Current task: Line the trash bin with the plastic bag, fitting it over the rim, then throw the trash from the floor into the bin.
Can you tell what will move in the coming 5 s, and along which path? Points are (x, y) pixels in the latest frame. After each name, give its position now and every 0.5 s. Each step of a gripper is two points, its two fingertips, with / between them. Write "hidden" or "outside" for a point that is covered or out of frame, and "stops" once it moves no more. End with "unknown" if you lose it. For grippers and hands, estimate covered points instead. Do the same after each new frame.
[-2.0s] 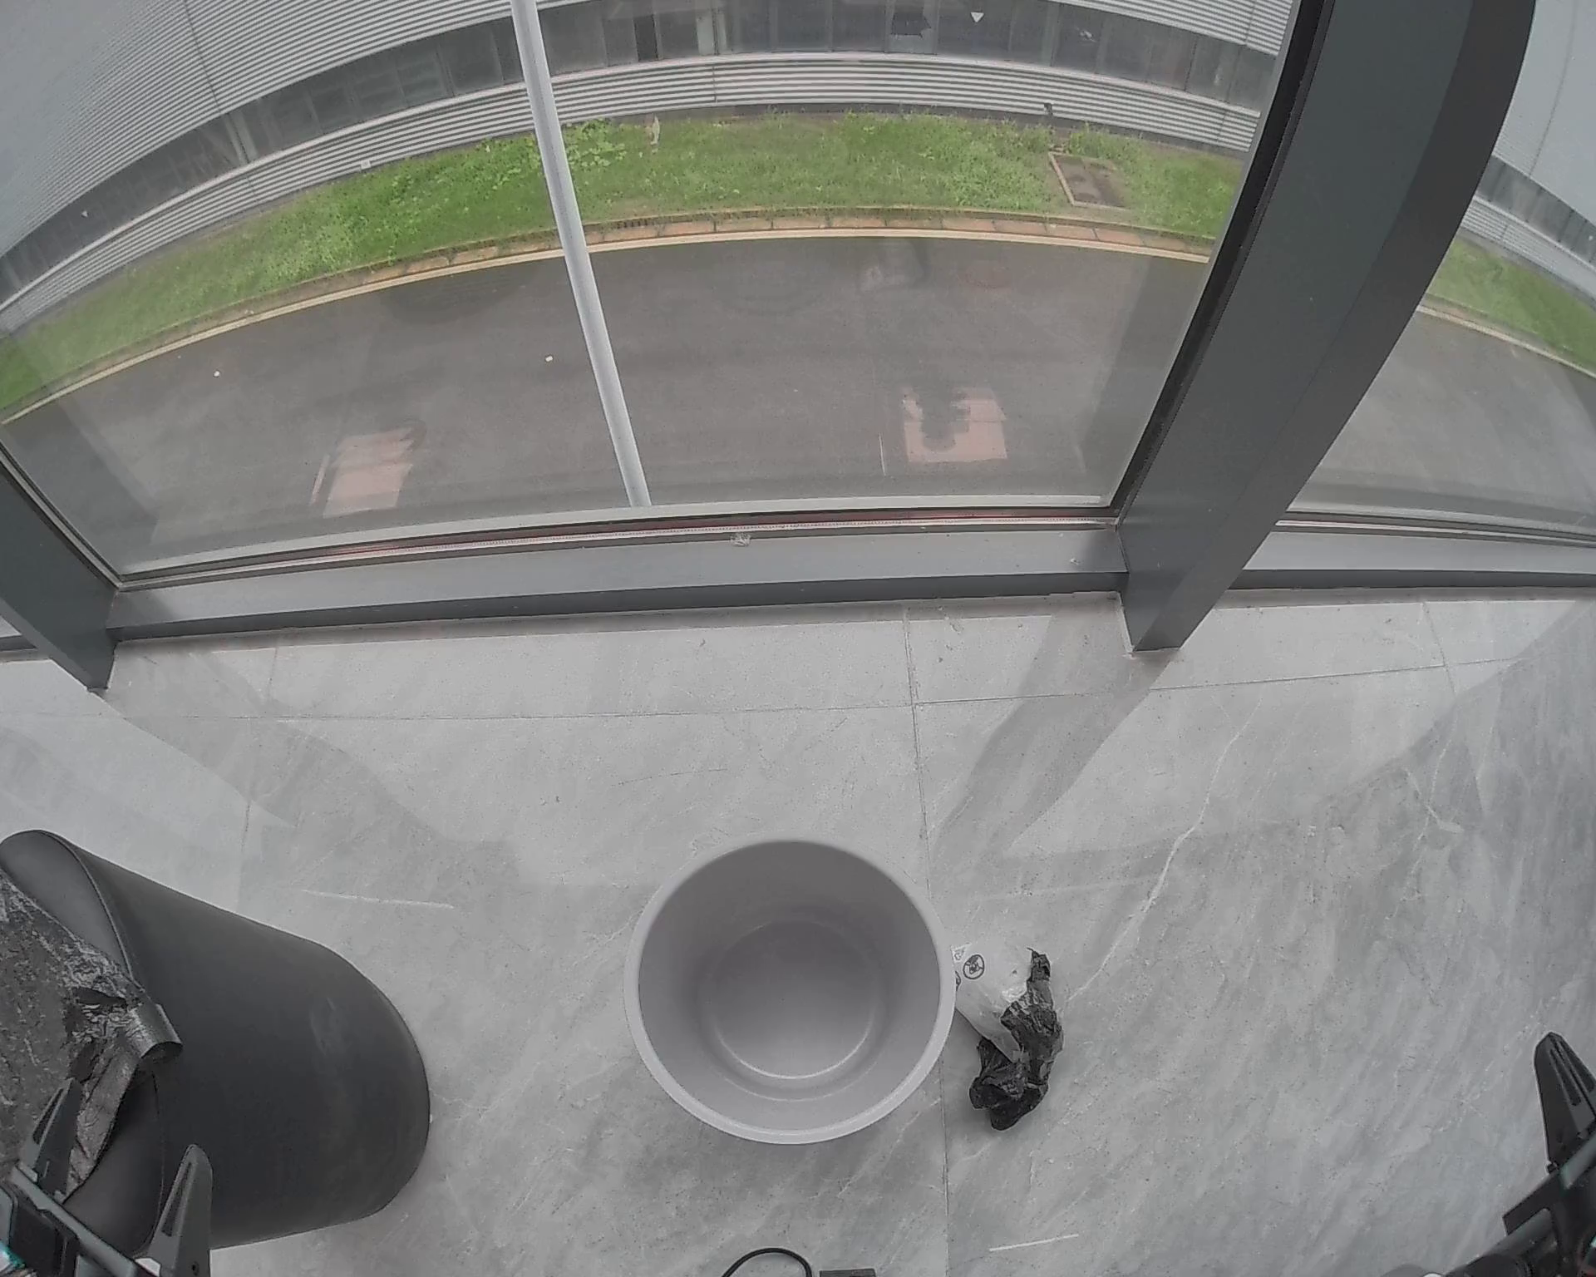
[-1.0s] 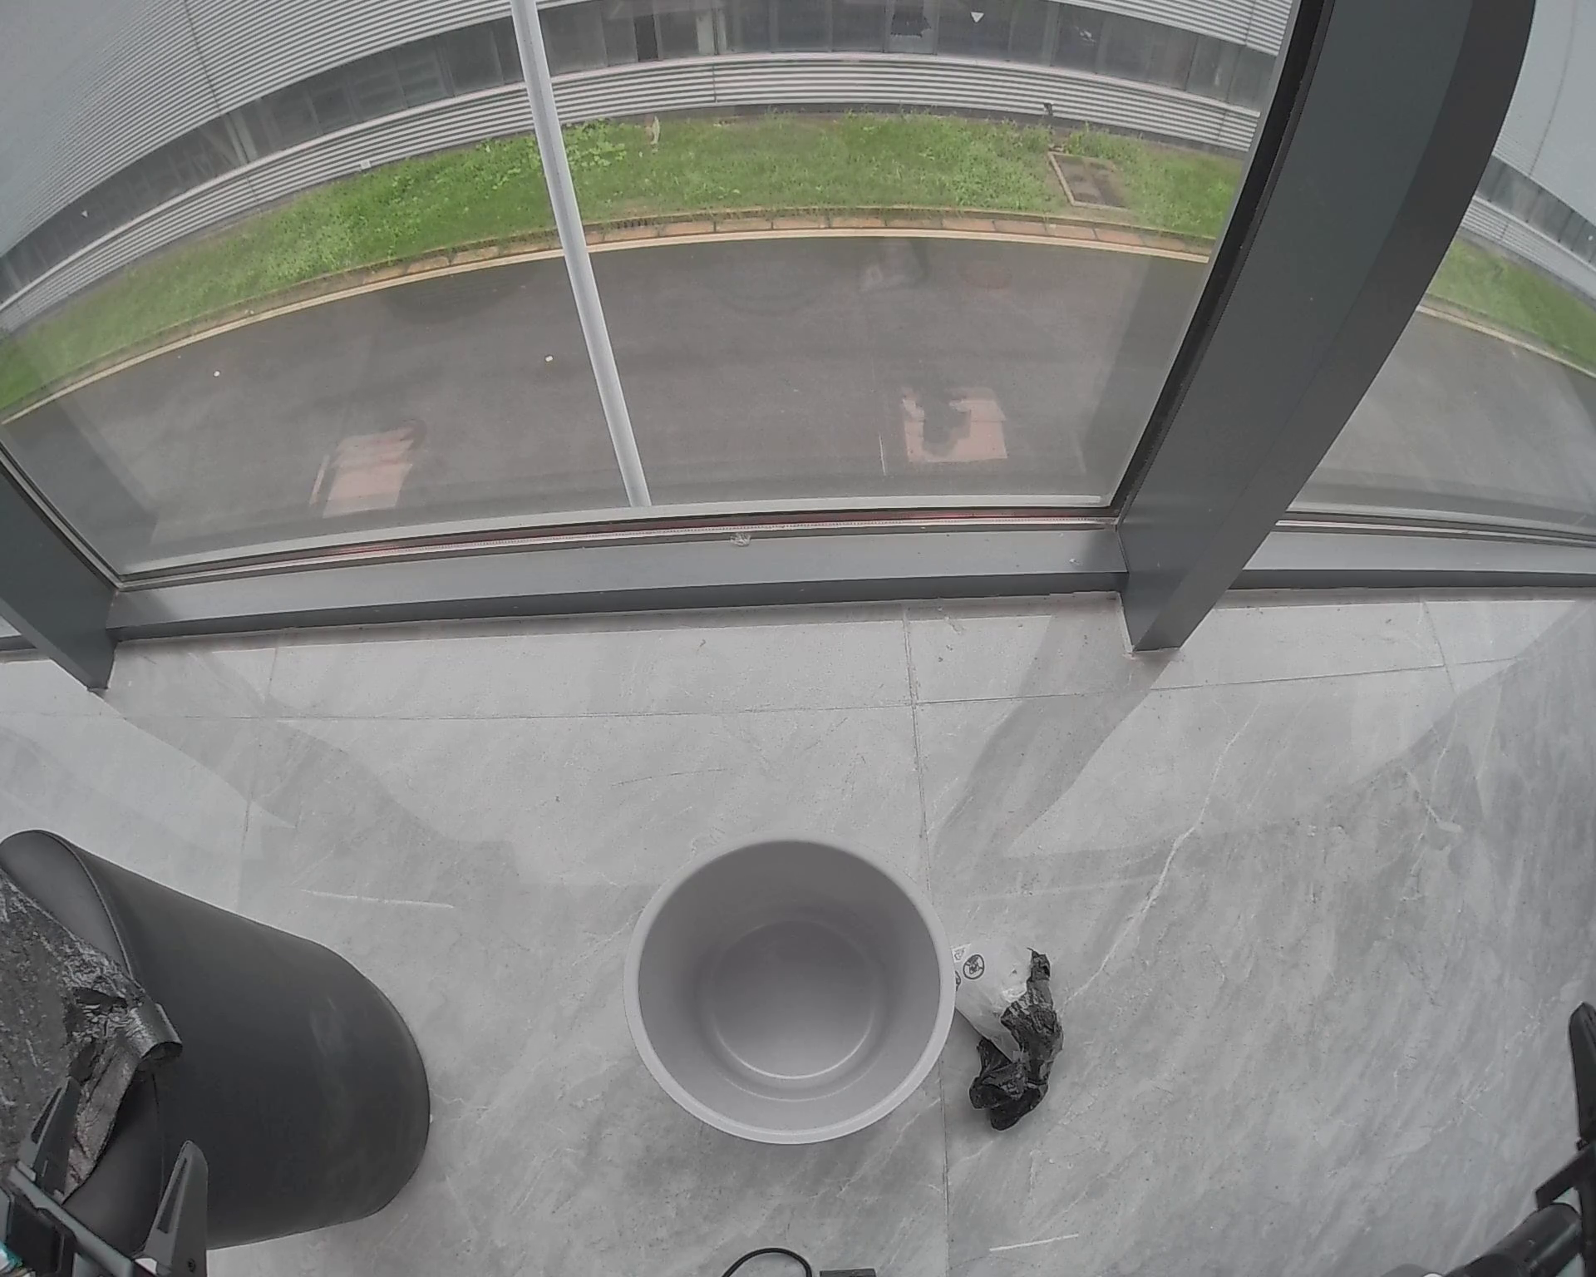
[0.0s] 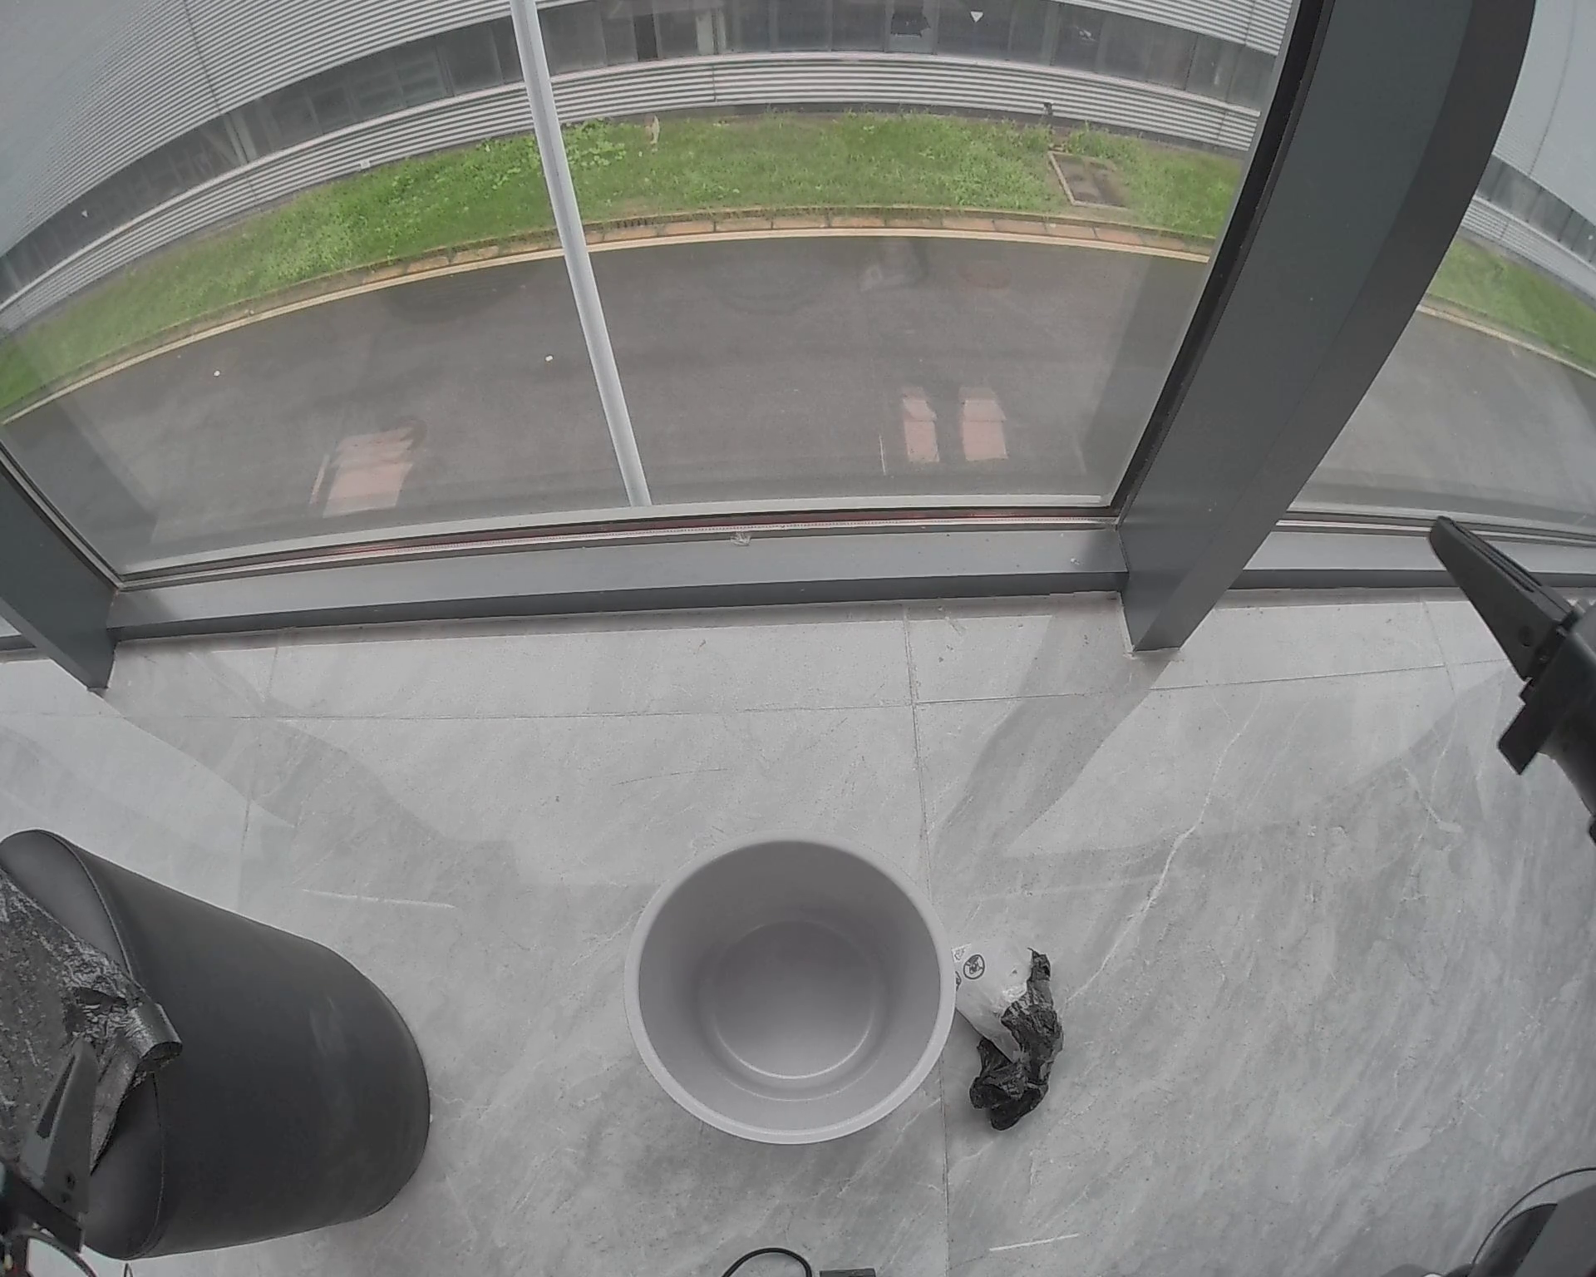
black plastic bag: (55, 1028) (55, 1028) (55, 1028) (55, 1028) (55, 1028) (55, 1028) (60, 1028) (50, 1018) (60, 938) (317, 858) (574, 779)
robot's left gripper: outside/(89, 1047) outside/(114, 1029) (27, 986)/(156, 1093) (31, 994)/(156, 1097) (38, 960)/(158, 1056) (44, 949)/(160, 1039) (46, 935)/(158, 1017) (105, 961)/(110, 964) (122, 784)/(126, 782) (292, 704)/(296, 700) (554, 631)/(561, 626)
robot's right gripper: (1438, 528)/(1441, 528) (1324, 549)/(1328, 548) (1315, 554)/(1319, 553) (1311, 558)/(1315, 557) (1321, 551)/(1325, 550) (1324, 549)/(1328, 548) (1325, 548)/(1329, 547) (1329, 545)/(1333, 544) (1329, 547)/(1333, 546) (1317, 557)/(1321, 556) (1202, 642)/(1207, 640)

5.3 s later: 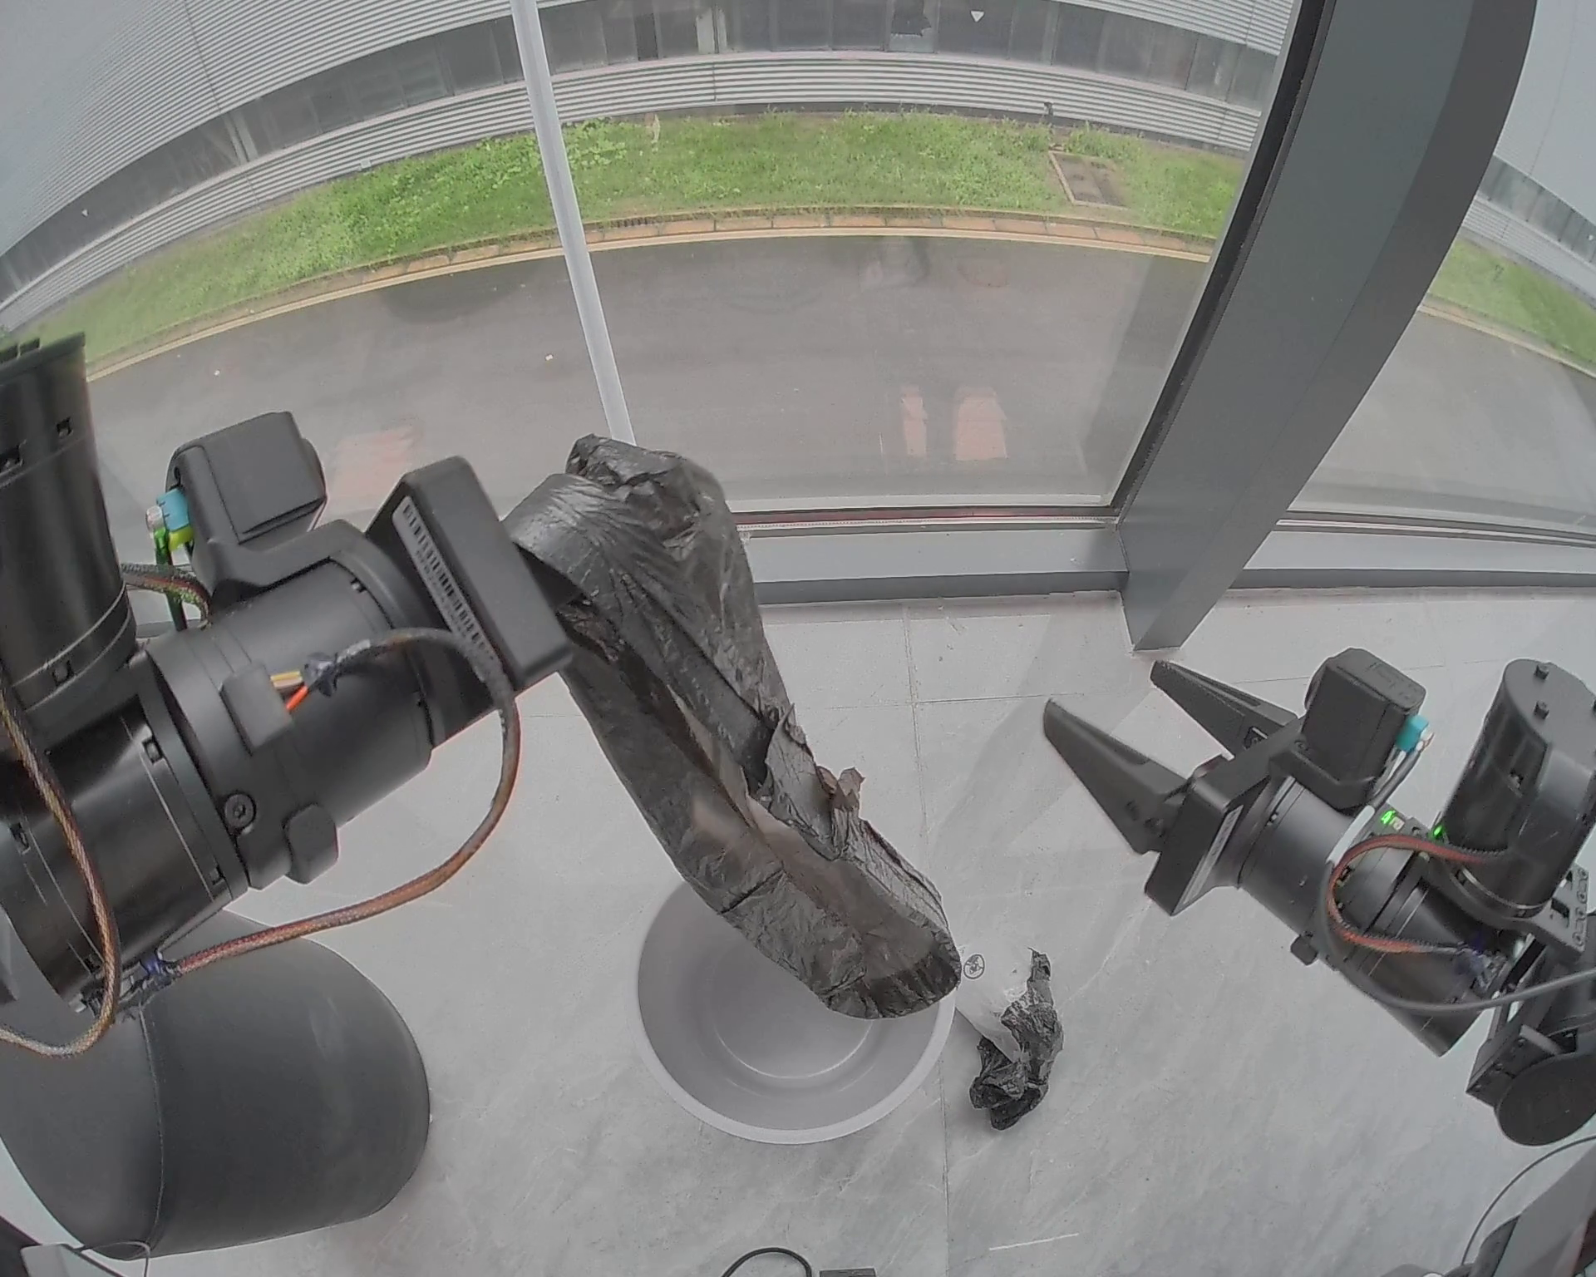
black plastic bag: (728, 731) (748, 594) (764, 581) (754, 570) (717, 563) (708, 573) (719, 601) (739, 669) (773, 796) (806, 922) (764, 960)
robot's left gripper: (635, 549)/(644, 543) (685, 477)/(694, 470) (721, 381)/(730, 373) (728, 389)/(738, 381) (700, 352)/(710, 343) (679, 346)/(688, 336) (676, 354)/(686, 344) (652, 370)/(660, 361) (597, 514)/(604, 507) (615, 704)/(622, 700) (573, 709)/(580, 705)
robot's right gripper: (1050, 713)/(1157, 676) (906, 886)/(1059, 797) (800, 968)/(951, 868) (771, 834)/(922, 756) (768, 832)/(910, 766) (768, 826)/(902, 766) (843, 822)/(849, 819) (845, 1011)/(850, 1006) (902, 1124)/(906, 1118) (921, 1185)/(924, 1178) (897, 1203)/(900, 1196)

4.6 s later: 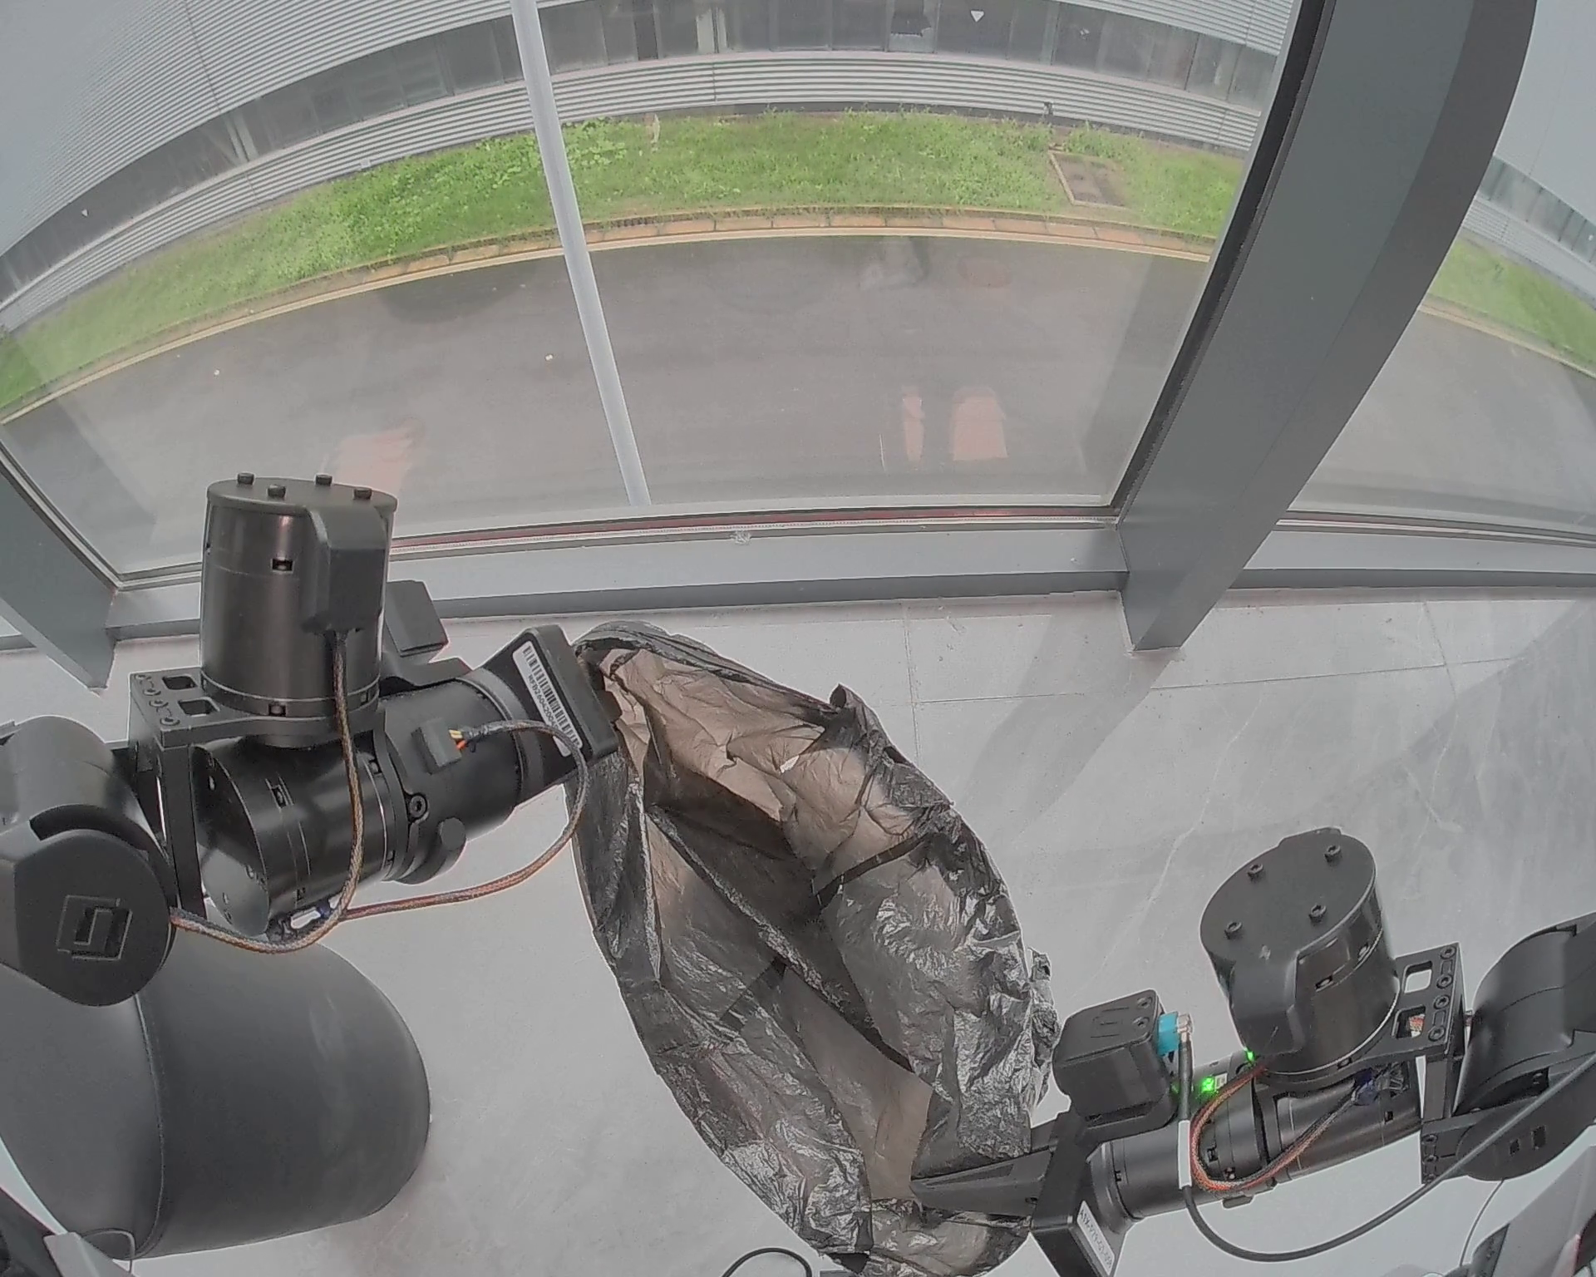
black plastic bag: (813, 948) (752, 963) (723, 978) (734, 974) (736, 950) (738, 939) (743, 942) (744, 965) (751, 989) (773, 1005) (781, 1011)
robot's left gripper: (613, 717)/(620, 713) (557, 712)/(564, 708) (541, 758)/(548, 754) (581, 773)/(587, 768) (593, 789)/(598, 785) (610, 776)/(616, 772) (631, 780)/(636, 776) (627, 871)/(632, 868) (629, 953)/(634, 950) (638, 980)/(643, 977) (623, 991)/(628, 989)
robot's right gripper: (918, 1187)/(922, 1181) (880, 1218)/(883, 1211) (829, 1260)/(832, 1252) (838, 1157)/(841, 1151) (802, 1081)/(806, 1076) (773, 1001)/(777, 997) (774, 966)/(778, 963) (795, 1013)/(799, 1010) (846, 1070)/(850, 1066) (899, 1071)/(903, 1067) (949, 1078)/(953, 1074)

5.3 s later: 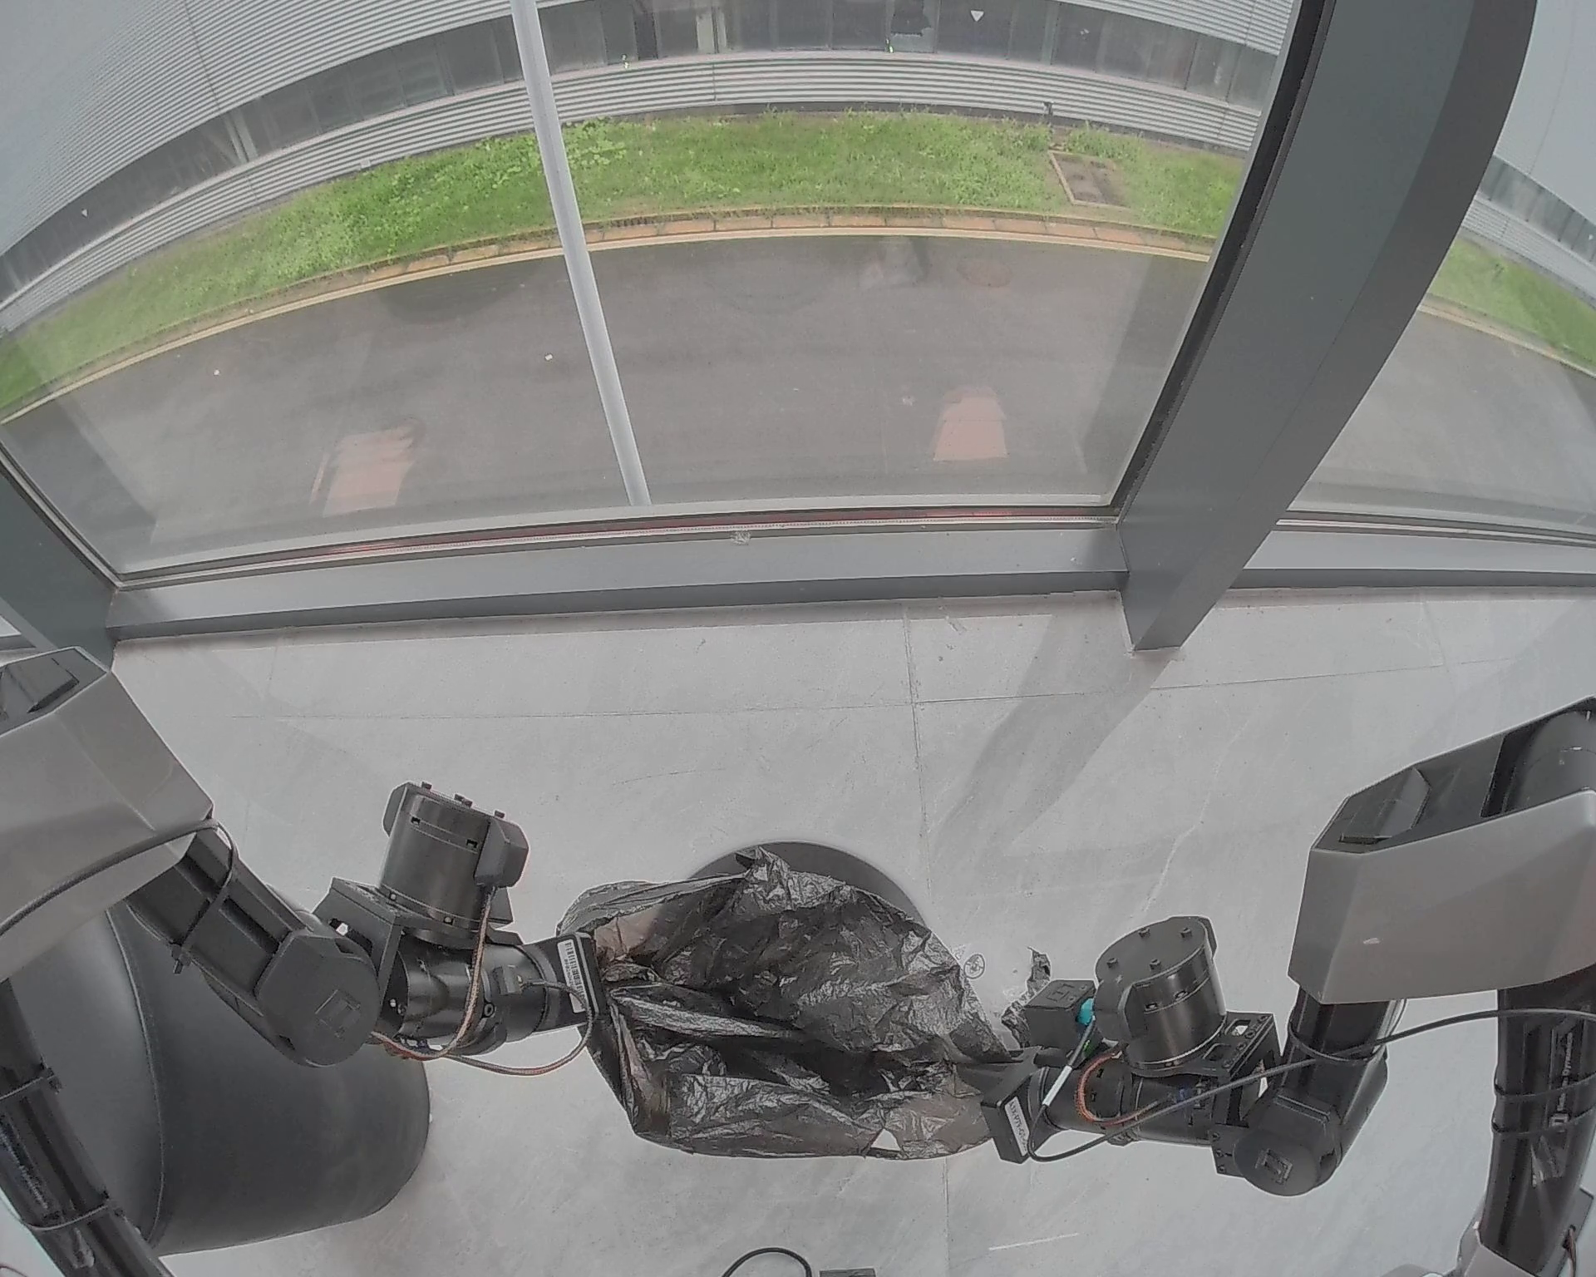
black plastic bag: (783, 1013) (796, 1023) (810, 1028) (814, 1027) (816, 1026) (819, 1025) (825, 1024) (830, 1023) stops
robot's left gripper: (592, 999)/(598, 998) (590, 1045)/(596, 1044) (604, 1047)/(609, 1046) (633, 1019)/(639, 1018) (603, 1002)/(669, 1001) (569, 898)/(699, 939) (624, 852)/(735, 917) (635, 858)/(740, 921) (647, 870)/(748, 936) (652, 878)/(741, 929) (693, 899)/(698, 901)

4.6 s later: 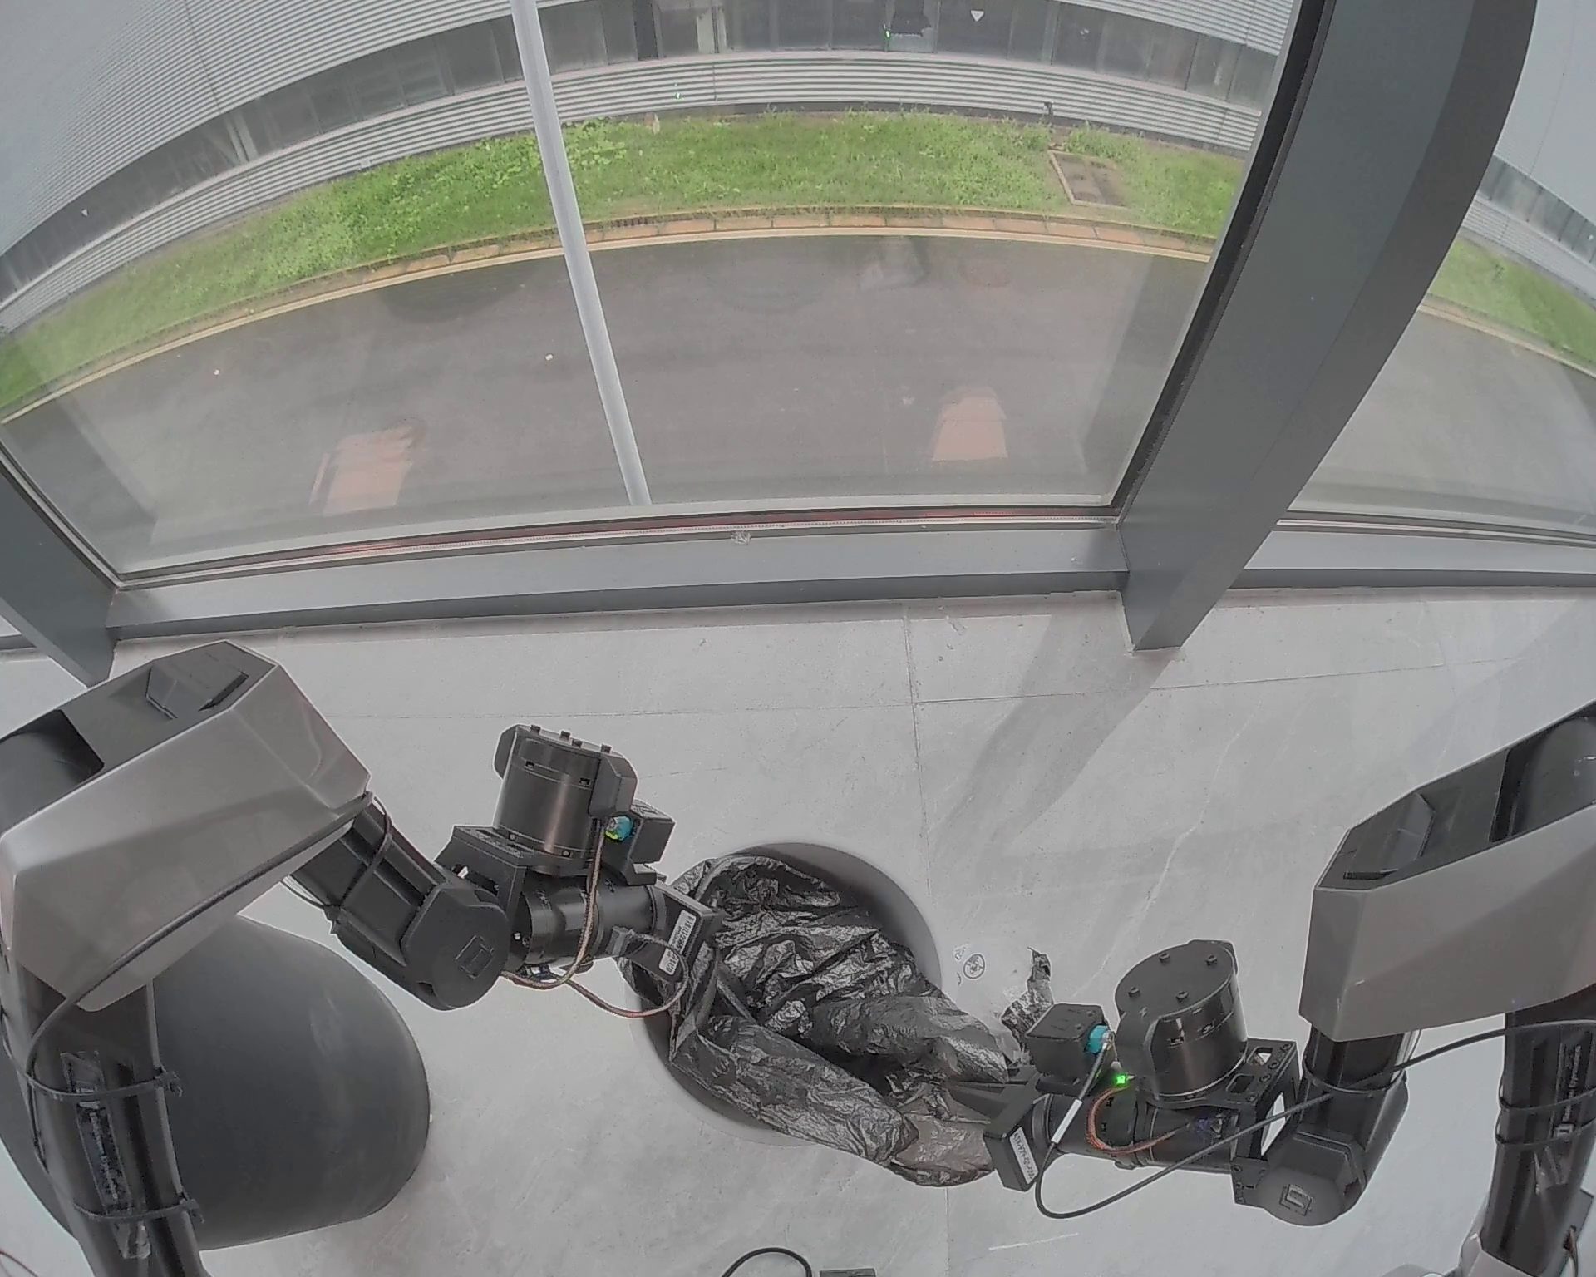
black plastic bag: (830, 1023) (827, 1008) (825, 1012) (825, 1028) (825, 1044) (823, 1055) (821, 1065) (833, 1041) (840, 1025) (829, 1037) (826, 1044)
gray round trash bin: (790, 990) (803, 999) (810, 1004) stops
robot's left gripper: (668, 888)/(722, 919) (691, 898)/(696, 900) (676, 898)/(680, 897) (694, 973)/(698, 971) (707, 985)/(710, 983) (696, 1048)/(700, 1045) (712, 1065)/(716, 1063) (731, 1027)/(734, 1026) (735, 1012)/(738, 1010) (697, 1060)/(700, 1059) (700, 1061)/(703, 1060)
robot's right gripper: (956, 1087)/(960, 1083) (958, 1087)/(962, 1083) (953, 1085)/(957, 1081) (950, 1086)/(954, 1082) (954, 1097)/(958, 1093) (949, 1115)/(953, 1111) (955, 1091)/(960, 1087) (989, 1046)/(994, 1043) (992, 1020)/(997, 1016) (984, 1020)/(988, 1017) (975, 1016)/(979, 1012)

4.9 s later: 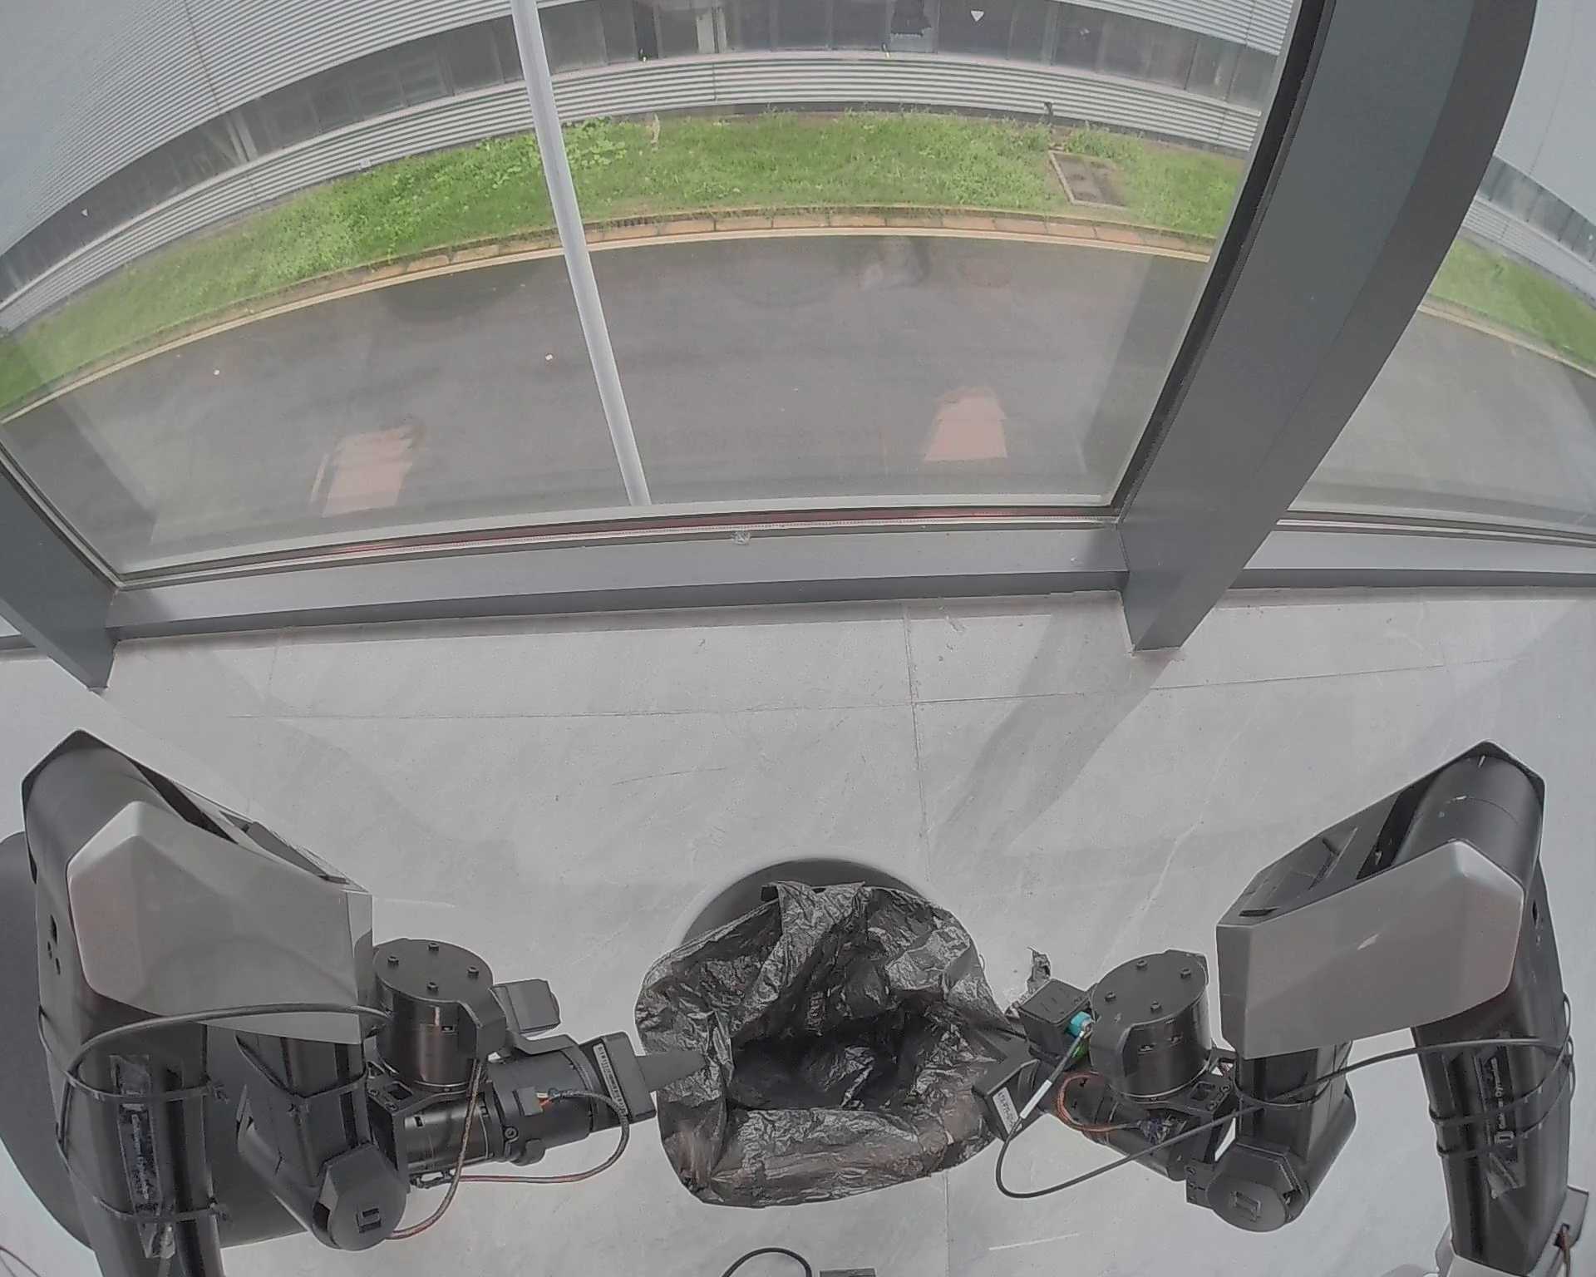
robot's right gripper: (978, 1024)/(982, 1020) (965, 999)/(970, 995) (919, 1033)/(1014, 961) (914, 997)/(1022, 917) (872, 968)/(981, 889) (773, 909)/(879, 822) (761, 950)/(858, 853) (755, 973)/(847, 875) (743, 970)/(833, 877) stops

